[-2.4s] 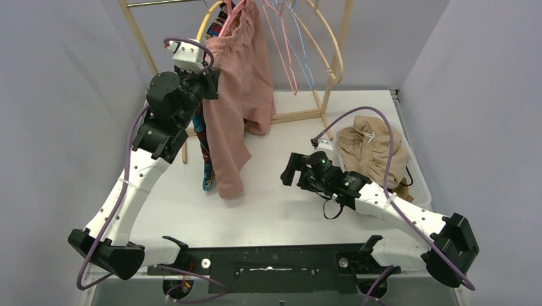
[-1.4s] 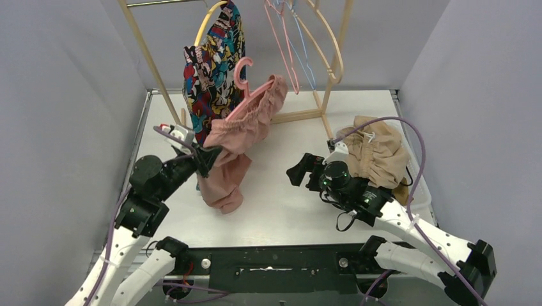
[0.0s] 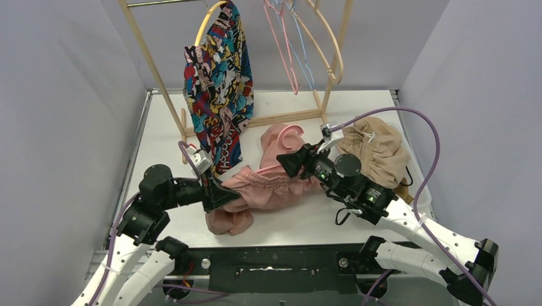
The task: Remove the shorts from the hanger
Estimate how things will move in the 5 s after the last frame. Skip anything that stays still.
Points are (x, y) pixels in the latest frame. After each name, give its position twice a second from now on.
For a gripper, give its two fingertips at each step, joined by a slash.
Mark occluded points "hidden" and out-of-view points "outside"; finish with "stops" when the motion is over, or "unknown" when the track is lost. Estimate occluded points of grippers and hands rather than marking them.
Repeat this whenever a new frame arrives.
pink shorts: (263, 183) (262, 186) (260, 198) (265, 200) (266, 199) (266, 199) (265, 197) (263, 197) (264, 198) (266, 201) (270, 202)
thick pink plastic hanger: (271, 168) (274, 168) (283, 166) (287, 174) (292, 171) (293, 169) (297, 164) (296, 161) (294, 162) (292, 165) (289, 169)
robot's left gripper: (241, 194)/(241, 194) (233, 177)/(240, 188) (227, 157)/(240, 171) (235, 170)/(245, 184) (249, 167)/(255, 174) (247, 167)/(247, 167) (221, 172)/(221, 172) (215, 176)/(215, 176) (222, 179)/(227, 180) (221, 174)/(231, 176) (218, 176)/(231, 178)
robot's right gripper: (278, 156)/(287, 153) (282, 156)/(285, 155) (263, 161)/(266, 159) (274, 166)/(277, 165) (279, 162)/(283, 161) (287, 159)/(290, 158) (304, 155)/(307, 156) (304, 154)/(307, 155) (303, 155)/(306, 155) (301, 156)/(304, 157) (298, 159)/(301, 159)

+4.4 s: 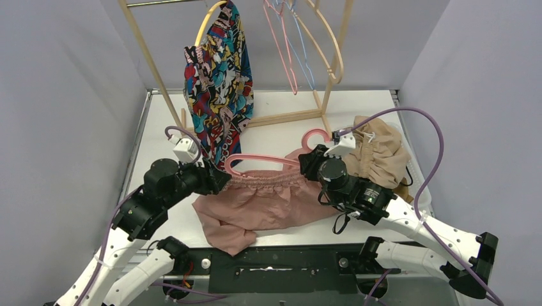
thick pink plastic hanger: (292, 164) (290, 169) (287, 172) (284, 176) (282, 179) (266, 178) (259, 172) (258, 172) (255, 172) (252, 172) (244, 161)
robot's left gripper: (220, 174)/(230, 176) (218, 176)/(230, 178) (226, 179)/(240, 183) (227, 176)/(234, 178) (232, 182)/(234, 183) (228, 184)/(228, 184) (223, 181)/(224, 181) (223, 183)/(223, 183) (217, 184)/(218, 184) (212, 185)/(212, 185) (201, 173)/(202, 174)
robot's right gripper: (301, 156)/(304, 157) (299, 158)/(302, 158) (291, 163)/(295, 163) (290, 163)/(293, 163) (290, 165)/(293, 165) (286, 165)/(298, 166) (290, 164)/(307, 168) (288, 166)/(294, 168) (300, 168)/(300, 168) (305, 170)/(305, 170) (306, 174)/(306, 174)

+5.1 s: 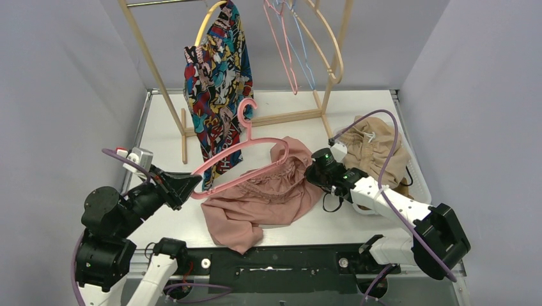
thick pink plastic hanger: (242, 158) (233, 159) (237, 156) (244, 149) (249, 138) (251, 137) (252, 136) (253, 137) (254, 138) (253, 140) (252, 142)
robot's left gripper: (200, 174)/(200, 174) (193, 180)/(193, 180) (196, 177)/(197, 177) (203, 173)/(204, 174) (206, 175)/(206, 175) (207, 177)/(214, 182) (216, 187)/(222, 190) (220, 186)/(223, 187) (217, 183)/(222, 185) (220, 182)/(221, 182) (217, 185)/(220, 186)
robot's right gripper: (306, 174)/(306, 174) (305, 174)/(306, 175) (290, 162)/(301, 167) (236, 151)/(247, 153) (215, 144)/(216, 145) (221, 145)/(222, 147) (222, 146)/(223, 147) (223, 145)/(224, 146) (224, 145)/(224, 146) (221, 149)/(222, 151) (221, 150)/(221, 152)

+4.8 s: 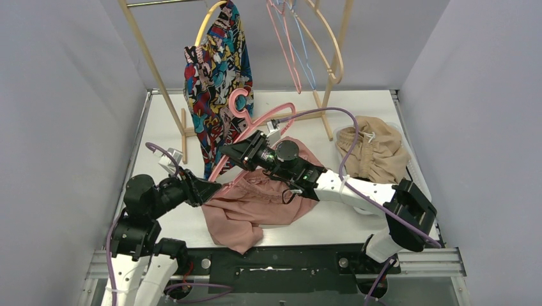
thick pink plastic hanger: (252, 142) (252, 142) (252, 144) (237, 136) (235, 119) (239, 100) (244, 80) (244, 68) (242, 59) (243, 46) (249, 35)
robot's left gripper: (218, 183)/(221, 184) (217, 186)/(221, 188) (220, 189)/(220, 189) (207, 175)/(208, 175) (201, 160)/(201, 160) (197, 139)/(197, 139) (205, 118)/(205, 118) (223, 111)/(224, 112) (232, 108)/(233, 108) (235, 84)/(236, 85) (240, 71)/(241, 71)
robot's right gripper: (221, 150)/(222, 152) (220, 151)/(221, 152) (220, 151)/(221, 153) (229, 150)/(233, 157) (264, 156)/(271, 164) (276, 161)/(283, 170) (280, 165)/(287, 175) (288, 165)/(295, 175) (293, 169)/(299, 180) stops

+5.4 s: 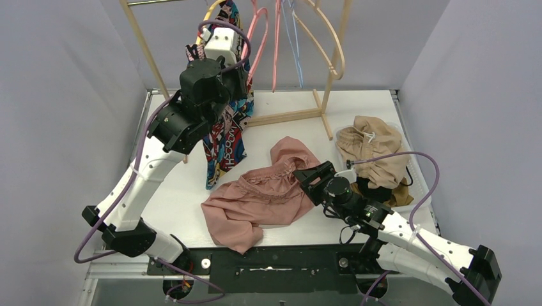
robot's left gripper: (243, 74)/(246, 74) (223, 101)/(246, 104) (205, 129)/(227, 133) (207, 159)/(227, 164) (205, 172)/(225, 177) (205, 174)/(225, 178) (194, 172)/(215, 171) (197, 141)/(223, 140) (194, 162)/(217, 160) (192, 173)/(215, 171) (195, 184)/(217, 183)
robot's right gripper: (294, 173)/(300, 184) (295, 172)/(301, 184) (295, 172)/(303, 183) (298, 169)/(306, 181) (276, 157)/(290, 166) (286, 166)/(300, 175) (289, 163)/(305, 169) (287, 172)/(307, 173) (264, 182)/(286, 190) (262, 165)/(281, 181) (268, 176)/(283, 185)

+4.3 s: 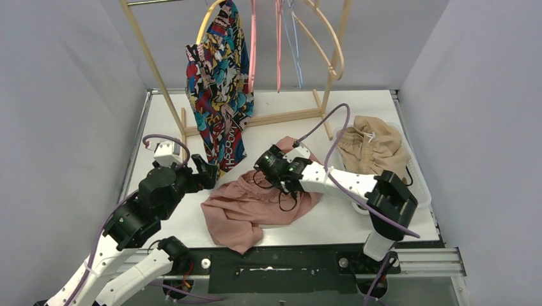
pink shorts: (261, 197) (260, 201) (259, 204) (261, 208) (275, 210) (271, 210) (284, 204) (319, 177) (343, 162) (375, 148) (399, 146)
robot's left gripper: (193, 169)/(216, 167) (193, 180)/(216, 179) (195, 182)/(217, 181) stops
robot's right gripper: (261, 166)/(279, 182) (267, 173)/(285, 186) (281, 188)/(281, 188) (286, 176)/(290, 177) (282, 200)/(306, 204) (283, 207)/(294, 210) (296, 192)/(297, 192) (326, 168)/(327, 168) (351, 152)/(353, 152) (375, 132)/(376, 133) (418, 112)/(420, 113)

